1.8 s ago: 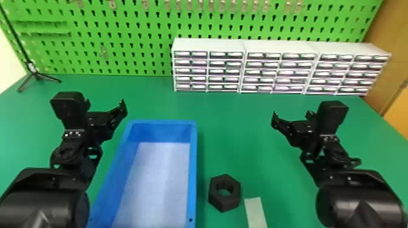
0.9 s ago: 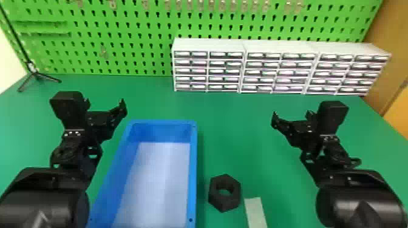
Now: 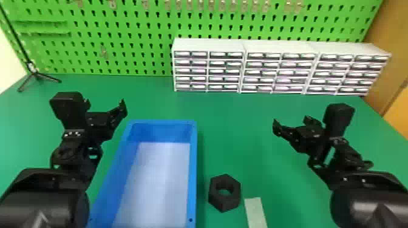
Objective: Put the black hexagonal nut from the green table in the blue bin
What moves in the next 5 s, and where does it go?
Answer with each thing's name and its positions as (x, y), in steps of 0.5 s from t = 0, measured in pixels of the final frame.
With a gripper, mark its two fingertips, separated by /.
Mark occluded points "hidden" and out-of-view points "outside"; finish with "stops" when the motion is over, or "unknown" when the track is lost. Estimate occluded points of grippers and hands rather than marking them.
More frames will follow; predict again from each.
robot's left gripper: (88, 100)/(120, 100) (88, 100)/(120, 100) (85, 99)/(118, 99) (83, 98)/(116, 98) (82, 97)/(115, 97) (81, 97)/(114, 98) (80, 97)/(113, 98) (80, 97)/(113, 97) stops
robot's right gripper: (274, 120)/(302, 117) (272, 137)/(296, 129) (265, 157)/(282, 139) (259, 173)/(269, 149) (260, 183)/(265, 155) (257, 190)/(260, 160) (257, 192)/(259, 161) (257, 196)/(258, 165) (256, 195)/(258, 164) (253, 194)/(255, 162) (244, 189)/(244, 156)

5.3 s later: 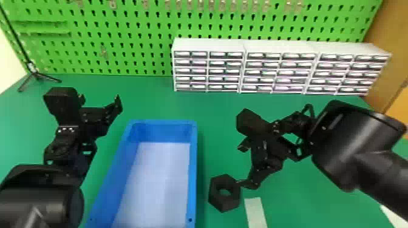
black hexagonal nut: (224, 193) (224, 193) (224, 193) (224, 193) (227, 190) (228, 184) (231, 178) (236, 167) (232, 141) (212, 132) (183, 132)
robot's right gripper: (238, 184)/(239, 153) (224, 179)/(228, 150) (218, 180)/(223, 152) (224, 184)/(227, 157) (224, 185)/(227, 158) (224, 179)/(226, 167) (229, 173)/(230, 168) (234, 161)/(235, 156) (235, 135)/(236, 130) (209, 120)/(211, 115) (180, 121)/(182, 116)

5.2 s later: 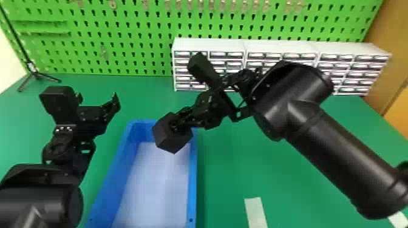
black hexagonal nut: (172, 132) (158, 152) (154, 161) (154, 161) (152, 163) (156, 164) stops
robot's right gripper: (170, 127)/(172, 121) (156, 145)/(157, 139) (152, 154)/(153, 148) (151, 154)/(152, 145) (155, 162)/(158, 131) (157, 163)/(160, 129) (157, 161)/(161, 127) (165, 135)/(175, 105) (192, 108)/(208, 86) (214, 98)/(234, 84) (230, 97)/(255, 89)

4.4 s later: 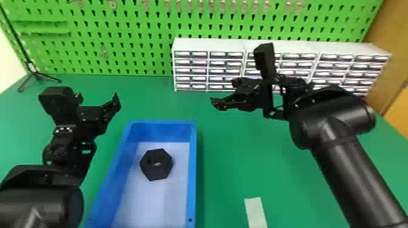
robot's right gripper: (211, 99)/(230, 83) (228, 97)/(251, 88) (241, 98)/(268, 94) (252, 100)/(282, 97) (252, 103)/(283, 102) (252, 105)/(282, 103) (252, 107)/(282, 105) stops

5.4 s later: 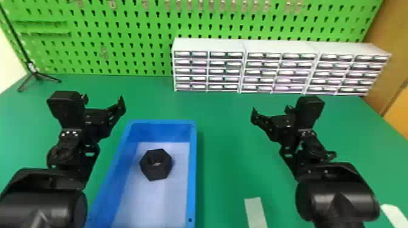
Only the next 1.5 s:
robot's right gripper: (254, 108)/(284, 106) (257, 107)/(288, 105) (260, 106)/(291, 104) (262, 106)/(293, 105)

